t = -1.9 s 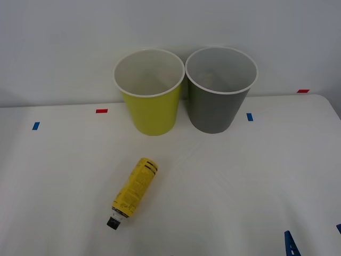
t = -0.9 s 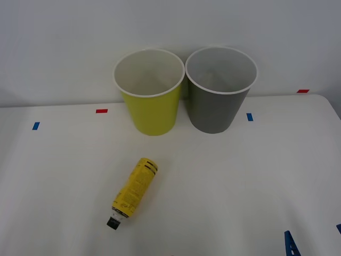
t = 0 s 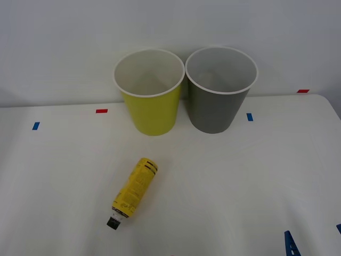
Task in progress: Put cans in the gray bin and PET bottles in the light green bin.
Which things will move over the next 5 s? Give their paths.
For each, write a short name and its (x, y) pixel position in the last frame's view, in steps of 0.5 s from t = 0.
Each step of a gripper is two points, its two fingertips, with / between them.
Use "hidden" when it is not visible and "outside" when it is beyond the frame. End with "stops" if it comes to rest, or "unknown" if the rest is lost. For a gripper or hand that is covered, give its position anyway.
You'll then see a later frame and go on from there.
robot's left gripper: outside outside outside outside (53, 248)/(9, 238) (76, 225)/(40, 209) (87, 206)/(54, 189) (96, 193)/(67, 180) (107, 193)/(76, 175) (119, 193)/(88, 177) (131, 189)/(101, 173)

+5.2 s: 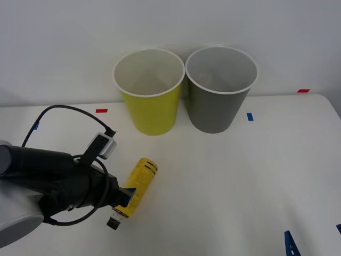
robot's left gripper: (134, 190)/(103, 173) (140, 189)/(109, 171) (150, 186)/(119, 169) (158, 182)/(127, 167) (152, 175)/(121, 160) (163, 180)/(131, 166) (161, 182)/(130, 168) (163, 184)/(132, 171) (159, 185)/(130, 171) stops

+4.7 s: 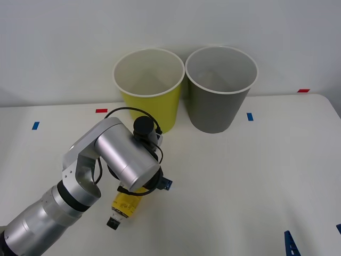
yellow-labelled PET bottle with black cap: (133, 192) (133, 192) (133, 188) (134, 184) (134, 180) (132, 164) (126, 150) (113, 125) (93, 103) (73, 81) (66, 48)
robot's left gripper: (160, 184)/(131, 170) (157, 185)/(129, 170) (155, 183)/(133, 171) (149, 178)/(144, 175) (150, 168)/(146, 165) (150, 151)/(146, 148) (144, 135)/(140, 132) (133, 107)/(127, 104) (106, 77)/(99, 75) (80, 61)/(73, 59) (79, 26)/(71, 23)

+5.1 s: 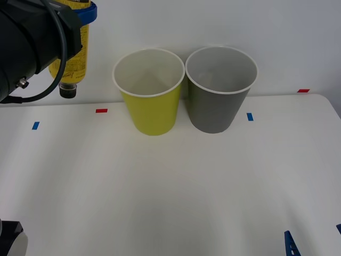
yellow-labelled PET bottle with black cap: (69, 35) (97, 14) (133, 6) (156, 9) (161, 12) (159, 20) (155, 97) (154, 104) stops
robot's left gripper: (82, 7)/(73, 5) outside outside outside outside outside outside outside (133, 4)/outside (95, 40)/(46, 32) (67, 91)/(19, 87)

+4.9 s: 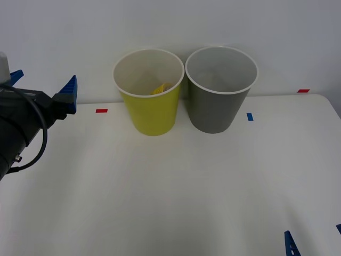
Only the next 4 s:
robot's left gripper: (73, 78)/(25, 72) (48, 106)/outside (42, 111)/outside (46, 148)/outside (46, 205)/outside (41, 233)/outside (45, 247)/outside stops

